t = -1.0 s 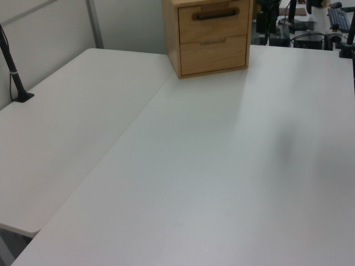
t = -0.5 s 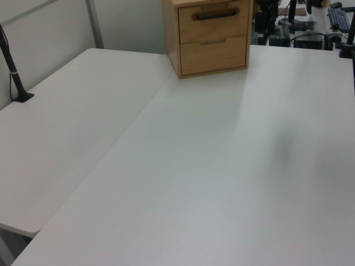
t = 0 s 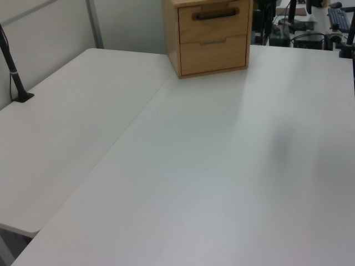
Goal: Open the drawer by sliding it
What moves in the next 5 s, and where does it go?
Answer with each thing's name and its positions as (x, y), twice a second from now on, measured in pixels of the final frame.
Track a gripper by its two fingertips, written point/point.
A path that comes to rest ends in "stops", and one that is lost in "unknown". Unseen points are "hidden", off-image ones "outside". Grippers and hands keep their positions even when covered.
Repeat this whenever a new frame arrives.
gripper: (268, 33)/(259, 43) (266, 35)/(258, 45) (257, 31)/(257, 41) (242, 11)/(244, 26) (232, 6)/(232, 24) (228, 6)/(227, 23) (224, 9)/(223, 19) (222, 14)/(222, 18) (223, 15)/(223, 19) (226, 16)/(226, 17) (231, 16)/(232, 21)

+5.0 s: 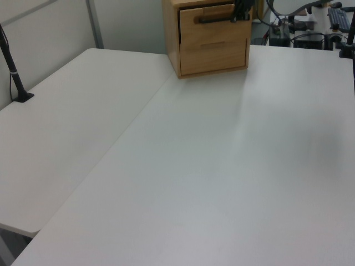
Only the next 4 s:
wooden drawer with black handle: (216, 24) (216, 24) (216, 24) (215, 24) (215, 24) (216, 27) (219, 32) (221, 35) (221, 35)
gripper: (232, 17)/(232, 20) (231, 7)/(230, 19) (229, 12)/(229, 22) (227, 16)/(227, 21) (227, 17)/(227, 21) (229, 21)/(229, 25) (232, 29)/(233, 33) (230, 32)/(231, 42) (247, 32)/(242, 43)

